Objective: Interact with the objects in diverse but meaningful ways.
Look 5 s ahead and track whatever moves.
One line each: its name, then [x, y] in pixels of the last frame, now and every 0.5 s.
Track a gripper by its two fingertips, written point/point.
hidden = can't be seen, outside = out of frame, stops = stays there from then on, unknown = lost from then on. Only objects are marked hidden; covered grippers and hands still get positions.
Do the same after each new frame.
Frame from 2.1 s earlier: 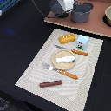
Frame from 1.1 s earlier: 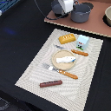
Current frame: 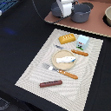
gripper: [62, 14]/[60, 12] [61, 15]/[60, 12] [62, 13]/[61, 10] [63, 8]/[61, 5] [64, 6]/[62, 4] [63, 10]/[63, 7] [64, 11]/[65, 8] [62, 17]/[63, 14] [62, 28]/[63, 25] [62, 36]/[64, 32] [61, 43]/[61, 39]

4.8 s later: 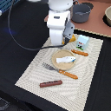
white and blue toy fish: [66, 60] [66, 60] [66, 60] [66, 60] [66, 60] [66, 60] [68, 59] [74, 51] [81, 32] [84, 17] [85, 7]
gripper: [61, 40]/[63, 37] [59, 47]/[60, 43] [61, 53]/[62, 48] [62, 55]/[63, 51] [62, 57]/[63, 53] [62, 59]/[62, 55] [62, 59]/[63, 55] [68, 51]/[69, 47] [76, 31]/[77, 27] [82, 14]/[82, 11] [83, 5]/[82, 2]

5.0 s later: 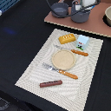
white and blue toy fish: [85, 7] [82, 2] [81, 1] [80, 4] [80, 10] [80, 14] [80, 14] [80, 14] [80, 14] [80, 14] hidden
gripper: [83, 5]/[82, 2] outside outside outside [79, 2]/outside [80, 3]/outside outside outside outside outside [80, 6]/[79, 3]

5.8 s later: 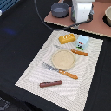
gripper: [76, 20]/[75, 16] [74, 27]/[73, 23] [71, 31]/[71, 28] [70, 34]/[69, 30] [69, 35]/[68, 32] [69, 35]/[68, 32] [75, 29]/[74, 26] [74, 27]/[74, 23] [71, 29]/[70, 25] [67, 29]/[66, 25] [66, 33]/[65, 29]

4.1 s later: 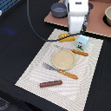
golden toy bread loaf: [67, 37] [67, 37] [67, 37] [67, 38] [67, 38] [67, 39] [70, 35] [68, 35] [64, 43] [62, 49] [62, 54]
gripper: [70, 29]/[69, 25] [66, 29]/[65, 26] [66, 34]/[65, 30] [64, 39]/[64, 36] [64, 39]/[64, 36] [64, 39]/[64, 35] [67, 35]/[66, 31] [65, 35]/[65, 31] [59, 42]/[59, 38] [58, 49]/[58, 45] [57, 55]/[58, 50]

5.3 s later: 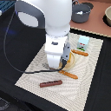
golden toy bread loaf: [62, 57] [62, 58] [63, 59] stops
gripper: [57, 57]/[58, 53] [57, 60]/[58, 55] [58, 60]/[59, 56] [60, 59]/[61, 54] [58, 58]/[59, 53] [49, 65]/[51, 60] [45, 73]/[46, 68] [43, 81]/[42, 75] [47, 84]/[45, 79] [47, 84]/[45, 79] [47, 85]/[45, 80]

